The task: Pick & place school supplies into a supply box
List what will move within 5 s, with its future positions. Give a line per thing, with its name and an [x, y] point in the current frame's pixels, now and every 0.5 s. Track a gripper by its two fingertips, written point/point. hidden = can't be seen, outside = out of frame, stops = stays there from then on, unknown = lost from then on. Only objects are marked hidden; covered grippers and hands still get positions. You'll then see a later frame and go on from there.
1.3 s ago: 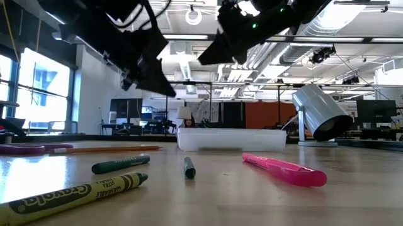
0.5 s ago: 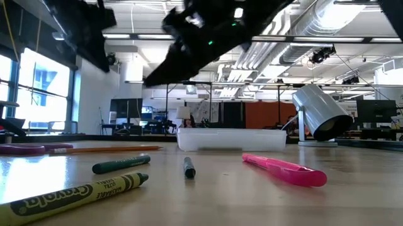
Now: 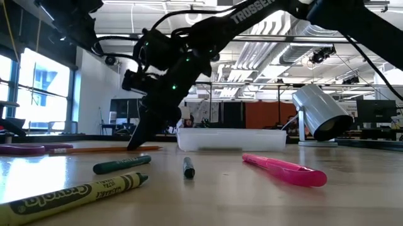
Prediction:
orange pencil: [105, 149] [146, 142] [188, 134] [229, 126] [227, 126] [225, 131] stops
purple-handled scissors: [19, 149] [16, 148] [13, 148] [10, 148] [10, 148] [10, 148] [10, 148] [10, 148] [10, 148] [9, 148] [14, 148]
translucent white supply box: [232, 139] [234, 140] [237, 140] [239, 140] stops
robot's left gripper: [102, 57]/[103, 56] [102, 60]/[104, 59] [102, 60]/[103, 59] [102, 60]/[103, 60] [103, 59]/[104, 59] [100, 62]/[101, 61] [62, 103]/[63, 102] [34, 132]/[35, 131] [42, 131]/[44, 131] [34, 140]/[37, 144] [48, 149]/[50, 151]
robot's right gripper: [127, 146]/[128, 145] [136, 151]/[136, 151] [175, 81]/[175, 81] [240, 126]/[240, 126] [247, 126]/[247, 126] [238, 128]/[237, 126] [232, 126]/[231, 123] [224, 127]/[224, 124] stops

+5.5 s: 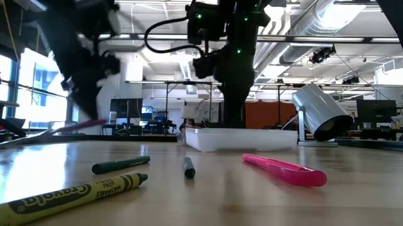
purple-handled scissors: [54, 132] [149, 97] [208, 94] [230, 107] [231, 114] hidden hidden hidden hidden hidden hidden
translucent white supply box: [241, 140] [241, 140] [241, 140] [237, 140] [233, 139] [233, 139] [231, 140] [228, 140] stops
robot's left gripper: [99, 123]/[99, 123] [174, 67]/[175, 67] [227, 74]/[228, 74] [242, 94]/[243, 95] [244, 97]/[246, 98] [236, 102]/[240, 105] [203, 124]/[203, 126] [205, 132]/[205, 132] [200, 129]/[199, 130] [199, 136]/[198, 137] [191, 136]/[191, 136]
robot's right gripper: [228, 126]/[229, 125] [244, 82]/[245, 81] [268, 67]/[267, 66] [288, 60]/[286, 60] [303, 61]/[304, 62] [303, 61]/[303, 61] stops

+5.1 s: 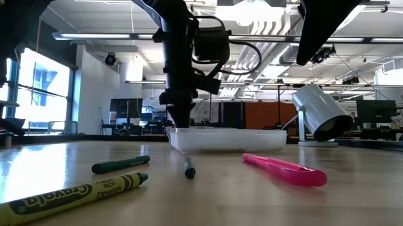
robot's left gripper: [187, 136]/[187, 136] [177, 130]/[177, 130] [182, 125]/[182, 125] [194, 126]/[192, 130] [197, 142]/[195, 145] [187, 126]/[187, 128] [206, 117]/[207, 119] [210, 117]/[211, 119] [202, 115]/[202, 119] [165, 101]/[164, 104] [156, 60]/[158, 61]
robot's right gripper: [301, 60]/[300, 61] [301, 60]/[300, 61] [301, 60]/[300, 61] [300, 60]/[300, 60] [299, 59]/[299, 60] [299, 59]/[298, 60] [299, 59]/[298, 60] [298, 59]/[298, 60] [298, 59]/[298, 60] [297, 52]/[295, 53] [336, 60]/[333, 63]

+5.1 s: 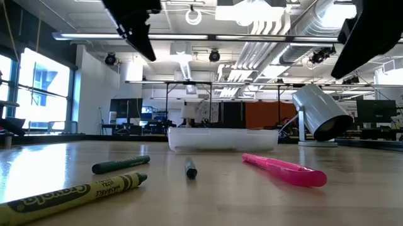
robot's right gripper: [340, 65]/[337, 70] [348, 32]/[336, 42] outside outside outside outside outside outside outside outside outside

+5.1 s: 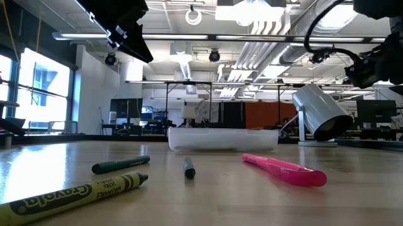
translucent white supply box: [224, 139] [224, 139] [224, 139] [224, 139] [224, 139] [224, 139] [225, 139] [232, 139] [237, 139] stops
dark gray pencil: hidden hidden hidden hidden [361, 139] [272, 97] [225, 85] hidden hidden hidden hidden
robot's right gripper: outside outside outside outside [367, 157]/[367, 157] [241, 67]/[241, 67] [206, 72]/[205, 72] [221, 113]/[221, 113] [228, 81]/[224, 82] [394, 67]/[387, 77] outside

